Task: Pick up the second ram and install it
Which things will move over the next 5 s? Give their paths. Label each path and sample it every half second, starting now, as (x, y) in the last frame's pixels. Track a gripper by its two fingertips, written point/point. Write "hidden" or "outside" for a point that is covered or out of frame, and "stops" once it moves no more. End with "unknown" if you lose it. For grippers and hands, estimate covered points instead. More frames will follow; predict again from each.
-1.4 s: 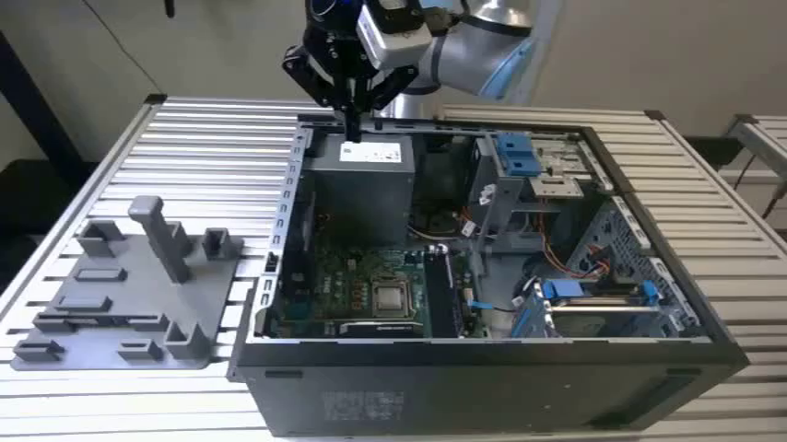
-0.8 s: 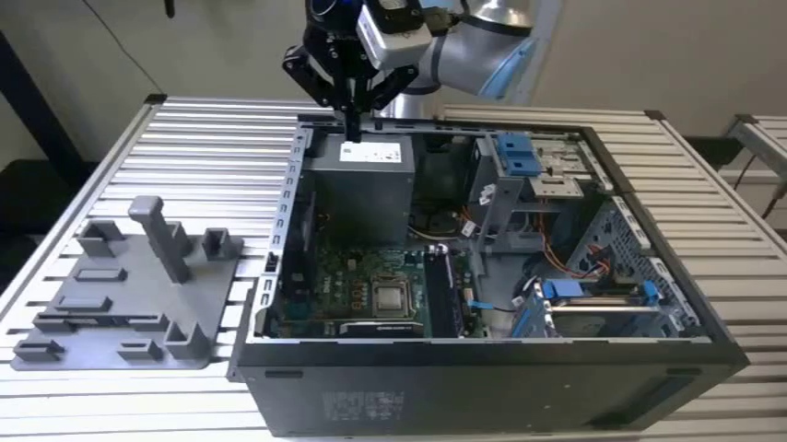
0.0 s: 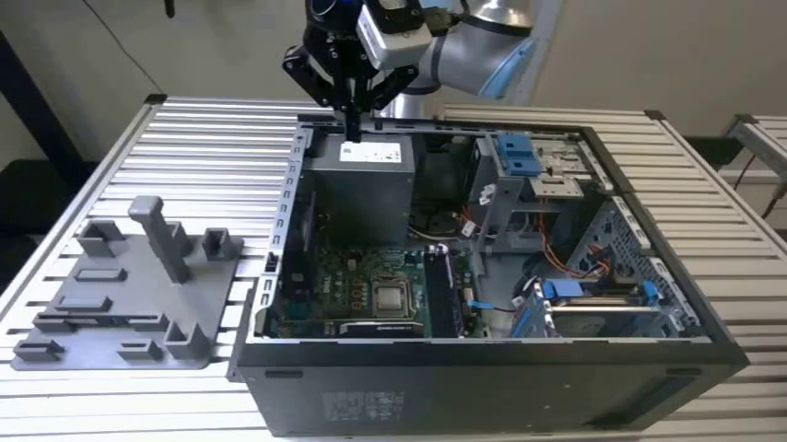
gripper: (354, 137)/(353, 137) (354, 137)/(353, 137) (349, 137)/(348, 137) (338, 137)/(338, 137) (327, 137)/(327, 137) (315, 137)/(314, 137) (302, 137)/(301, 137) (293, 137)/(292, 137) (286, 137)/(286, 137) (280, 137)/(279, 137) (272, 137)/(272, 137)

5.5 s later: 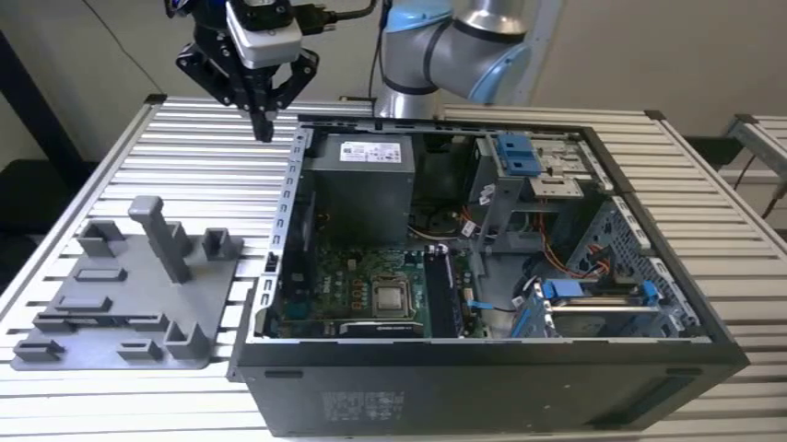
gripper: (265, 137)/(264, 137) (255, 137)/(254, 137) (242, 137)/(241, 137) (228, 137)/(228, 137) (215, 137)/(215, 137) (201, 137)/(201, 137) (187, 137)/(186, 137) (172, 137)/(172, 137) (158, 138)/(157, 138) (143, 138)/(143, 138) (130, 138)/(129, 138)

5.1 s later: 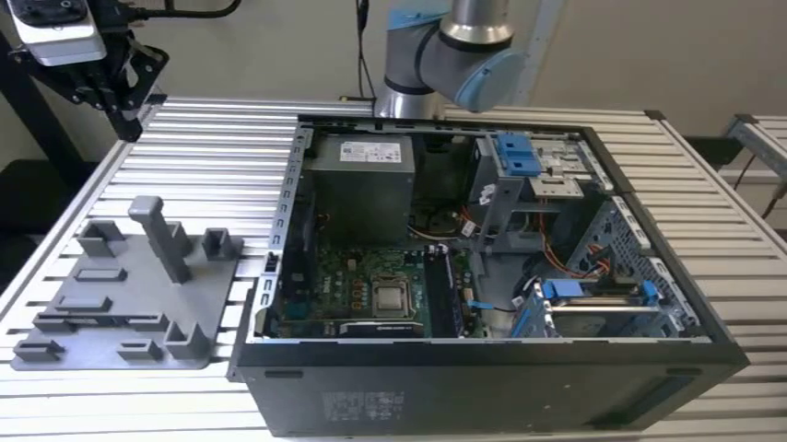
gripper: (127, 138)/(126, 138) (113, 139)/(113, 139) (101, 139)/(100, 139) (89, 139)/(88, 139) (88, 139)/(87, 139) (85, 143)/(85, 143) (79, 153)/(78, 153) (73, 163)/(72, 163) (65, 174)/(65, 174) (59, 185)/(58, 185) (53, 195)/(52, 195)

